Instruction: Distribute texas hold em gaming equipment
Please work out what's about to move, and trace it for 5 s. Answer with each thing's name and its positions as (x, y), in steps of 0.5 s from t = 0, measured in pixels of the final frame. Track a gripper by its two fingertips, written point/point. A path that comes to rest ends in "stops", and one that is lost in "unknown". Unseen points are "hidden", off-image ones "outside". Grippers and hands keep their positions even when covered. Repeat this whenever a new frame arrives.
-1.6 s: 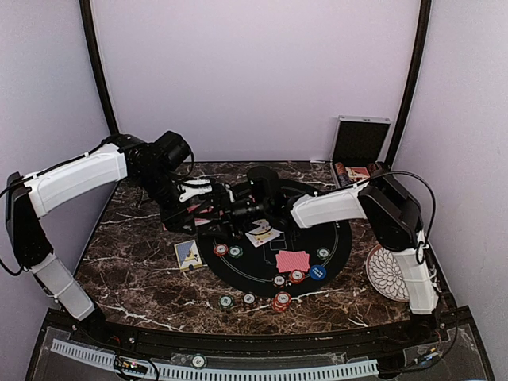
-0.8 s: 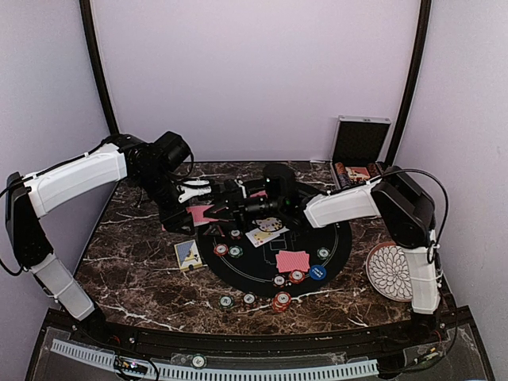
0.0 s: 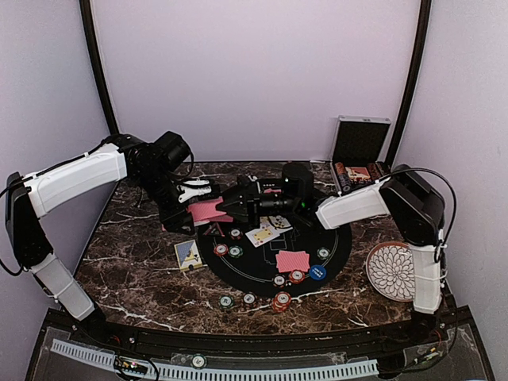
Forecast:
red-backed playing card: (208, 210) (251, 215) (289, 223) (295, 227) stops
right gripper: (216, 206)/(217, 210) (259, 212)/(260, 215) (296, 219)/(297, 222) (302, 224)/(303, 227) (295, 209)/(300, 218) (239, 204)/(251, 220) (206, 207)/(206, 232) (196, 211)/(197, 231) (191, 214)/(193, 231) (193, 214)/(195, 230) (199, 214)/(200, 227)

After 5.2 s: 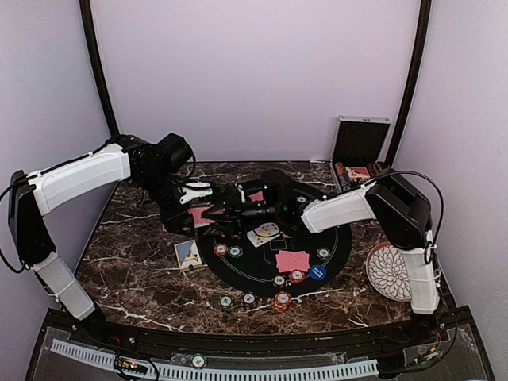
deck of red-backed cards: (186, 221) (186, 221) (185, 222) (182, 227) (167, 228) (147, 231) (149, 233) (150, 237) (152, 240) stops
red-backed playing card: (195, 217) (200, 215) (210, 213) (242, 212) (279, 220) (299, 232) stops
left gripper: (190, 234)/(184, 214) (190, 234)/(184, 214) (189, 235)/(184, 215) (185, 239)/(180, 219) (171, 240)/(165, 221) (154, 242)/(144, 224) (157, 242)/(145, 227) (160, 244)/(145, 231) (164, 239)/(149, 228) (160, 220)/(153, 210) (149, 220)/(151, 206)
right gripper: (202, 214)/(202, 225) (207, 214)/(209, 217) (216, 211)/(218, 214) (252, 208)/(253, 211) (288, 215)/(289, 218) (308, 230)/(310, 232) (311, 230)/(314, 234) (308, 225)/(316, 231) (307, 212)/(317, 224) (331, 199)/(340, 212) (376, 206)/(377, 219)

